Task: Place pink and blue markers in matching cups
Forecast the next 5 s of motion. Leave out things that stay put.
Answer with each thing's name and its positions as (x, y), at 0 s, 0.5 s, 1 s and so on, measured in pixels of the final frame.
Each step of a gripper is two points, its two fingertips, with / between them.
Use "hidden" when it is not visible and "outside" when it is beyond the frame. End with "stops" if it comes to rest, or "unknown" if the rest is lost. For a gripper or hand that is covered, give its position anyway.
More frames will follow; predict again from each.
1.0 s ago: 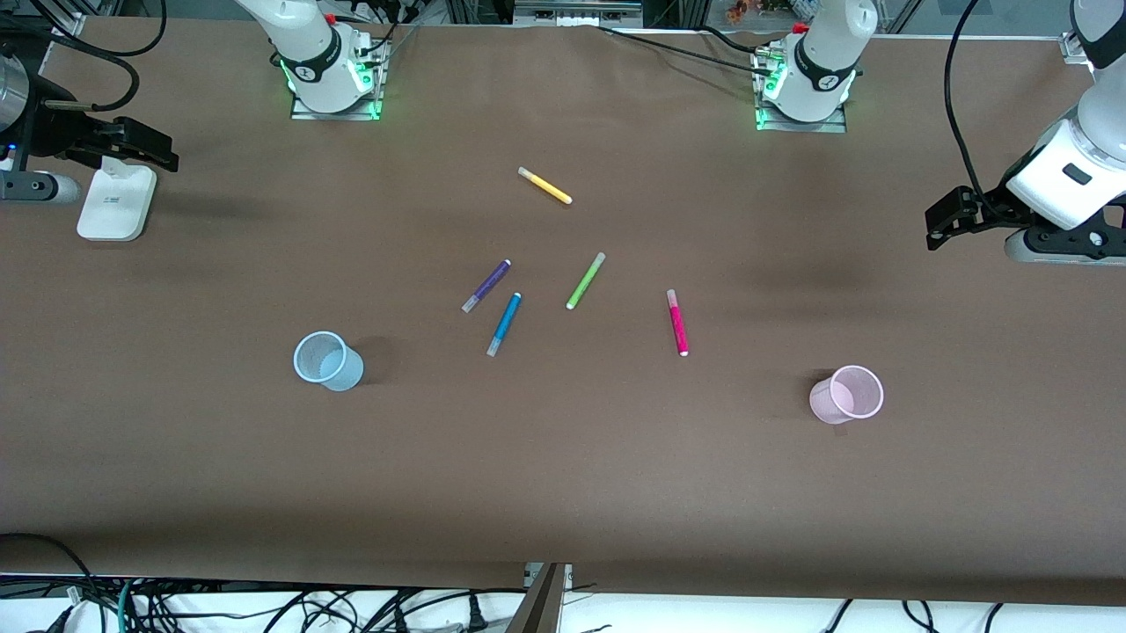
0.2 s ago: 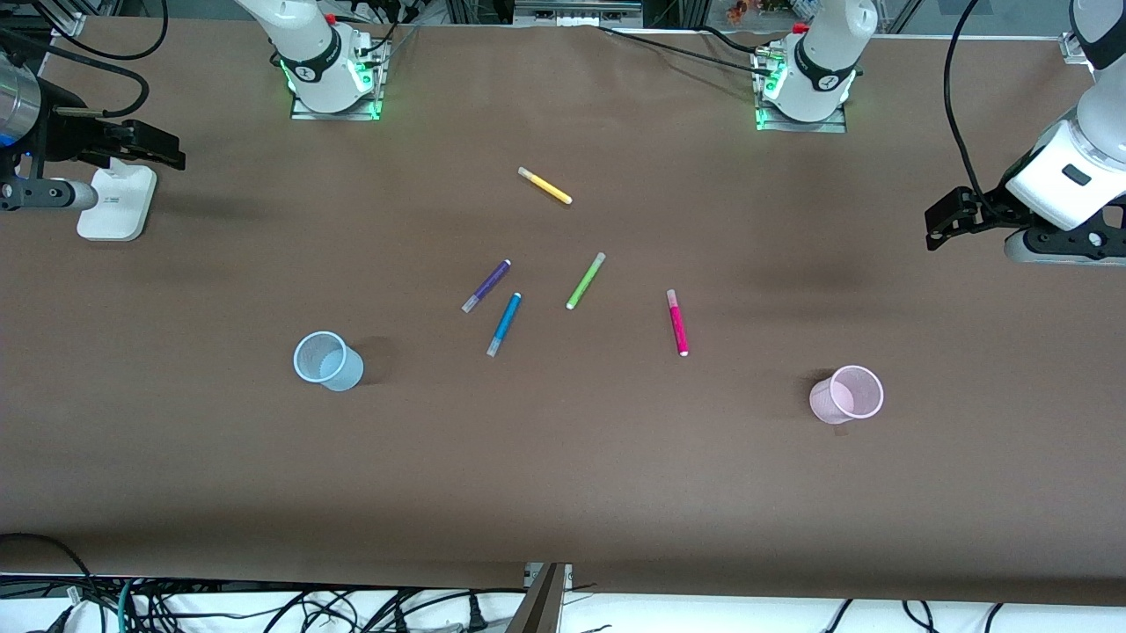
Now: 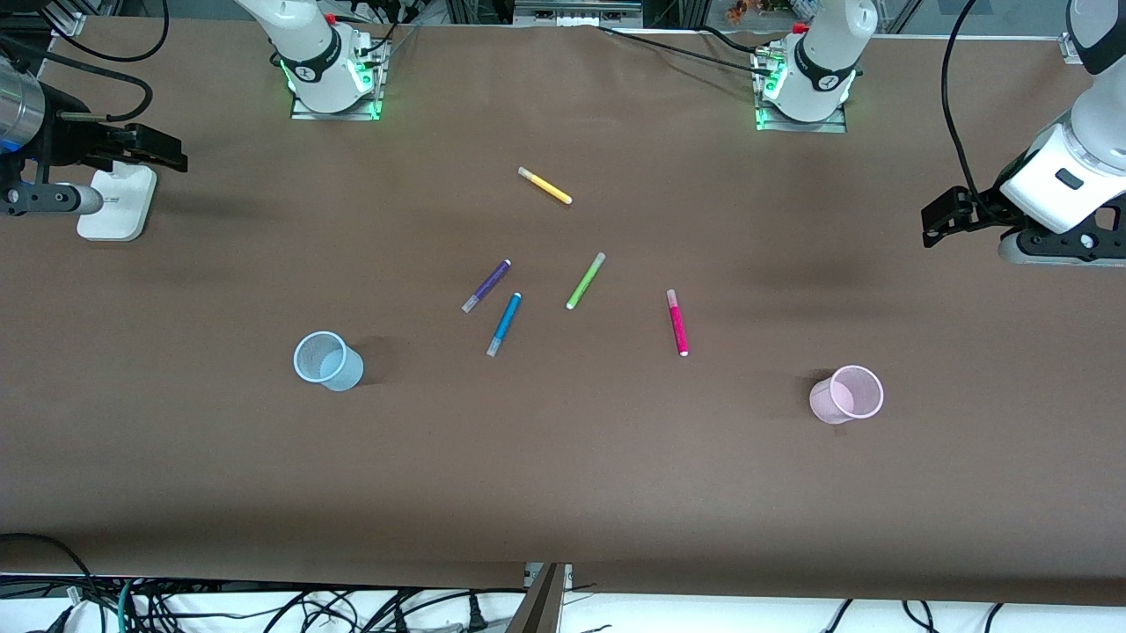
blue marker: (505, 324) (505, 324) (505, 324) (505, 324) (505, 324) (505, 324) (505, 324) (505, 324) (506, 325) (469, 329) (402, 331)
pink marker: (677, 324) (677, 324) (677, 324) (677, 324) (677, 324) (677, 324) (681, 326) (697, 331) (775, 347) (839, 363) (873, 383)
robot's left gripper: (927, 241)/(999, 244) (889, 240)/(958, 246) (814, 273)/(876, 275) (711, 305)/(762, 304) (656, 298)/(701, 297) (659, 301)/(688, 301) (667, 301)/(676, 301) (689, 304)/(698, 304) (770, 307)/(780, 309) (877, 315)/(887, 320) (939, 345)/(945, 354)
robot's right gripper: (113, 164)/(181, 165) (115, 166)/(183, 167) (171, 187)/(237, 192) (313, 243)/(372, 255) (417, 287)/(466, 303) (467, 305)/(511, 320) (477, 314)/(517, 329) (489, 313)/(528, 326) (506, 321)/(515, 324) (476, 324)/(483, 327) (403, 321)/(412, 326)

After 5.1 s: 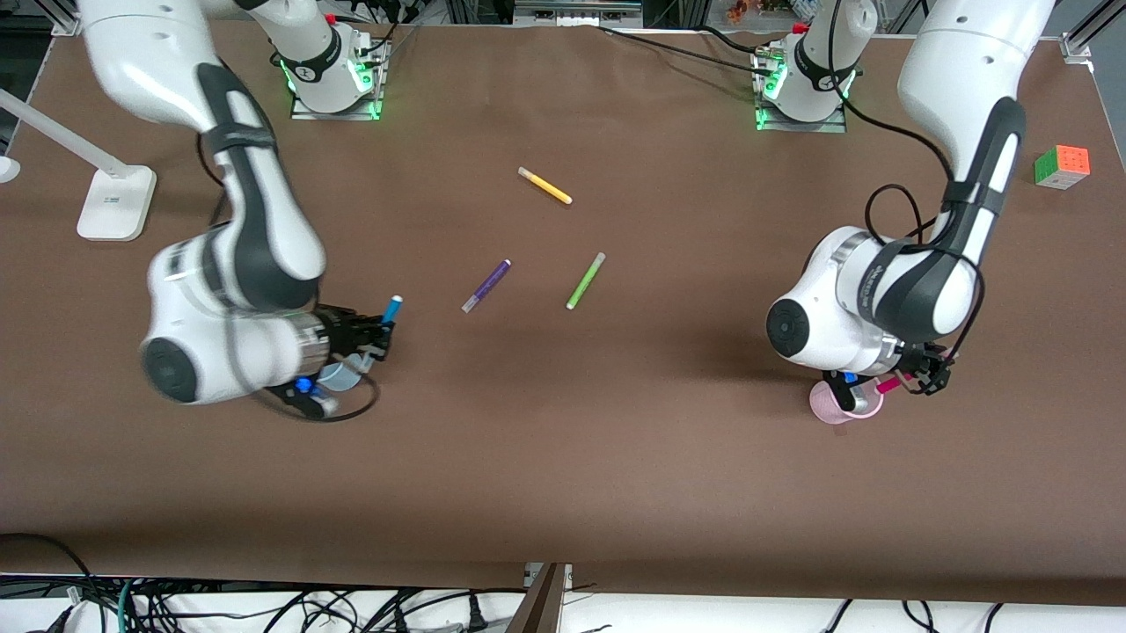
blue marker: (380, 331) (329, 333) (319, 330) (326, 332) (328, 347) stops
pink marker: (878, 390) (858, 397) stops
robot's left gripper: (944, 353)/(949, 362) (928, 356)/(945, 386) (874, 328)/(923, 362) (852, 336)/(917, 347) (946, 334)/(1030, 336) (971, 323)/(1052, 322) (943, 299)/(1017, 298) (933, 249)/(1004, 247) (928, 248)/(999, 246) stops
robot's right gripper: (380, 323)/(388, 327) (318, 327)/(323, 332) (322, 318)/(326, 323) (319, 315)/(323, 321) (307, 309)/(319, 330) (251, 295)/(271, 320) (160, 201)/(214, 213) (118, 166)/(189, 173) (122, 167)/(193, 173) (123, 167)/(194, 174) (132, 159)/(202, 163)

